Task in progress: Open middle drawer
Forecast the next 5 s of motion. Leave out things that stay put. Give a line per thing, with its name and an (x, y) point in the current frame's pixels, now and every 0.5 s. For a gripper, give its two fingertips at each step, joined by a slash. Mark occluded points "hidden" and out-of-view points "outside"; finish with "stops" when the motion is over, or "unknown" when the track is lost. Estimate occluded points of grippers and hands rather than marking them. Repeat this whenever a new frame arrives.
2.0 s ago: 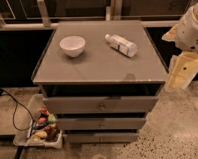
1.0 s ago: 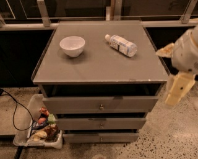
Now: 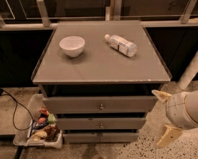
robot gripper: (152, 91)/(156, 147) (150, 93)/(154, 147) (142, 98)/(148, 148) (142, 105)/(145, 151) (140, 112)/(141, 154) (138, 112)/(140, 154) (133, 115)/(135, 155) (131, 118)/(133, 156) (130, 119)/(131, 154) (127, 115)/(127, 149) (125, 114)/(124, 146)

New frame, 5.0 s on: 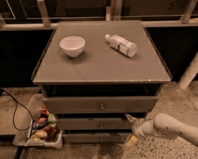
robot gripper: (125, 114)/(124, 146) (125, 115)/(124, 147) (126, 114)/(123, 145) (126, 113)/(123, 143) (123, 113)/(123, 144) (122, 113)/(123, 145) (123, 114)/(122, 143) (121, 115)/(120, 137) (120, 117)/(119, 128) (119, 120)/(119, 128) (119, 120)/(119, 128)

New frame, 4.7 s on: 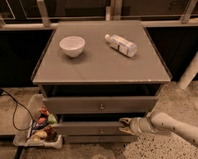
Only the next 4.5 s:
gray drawer with brass knob: (101, 125) (101, 125) (100, 125) (100, 128) (100, 130) (100, 132) (100, 132) (100, 133) (99, 135) (99, 136)
robot gripper: (119, 120)/(119, 128) (119, 120)/(119, 128) (119, 120)/(118, 129) (118, 125)/(118, 134) (119, 130)/(118, 140) (119, 133)/(119, 143) (119, 133)/(119, 143) (121, 136)/(121, 151) (122, 139)/(122, 154) (123, 140)/(123, 156)

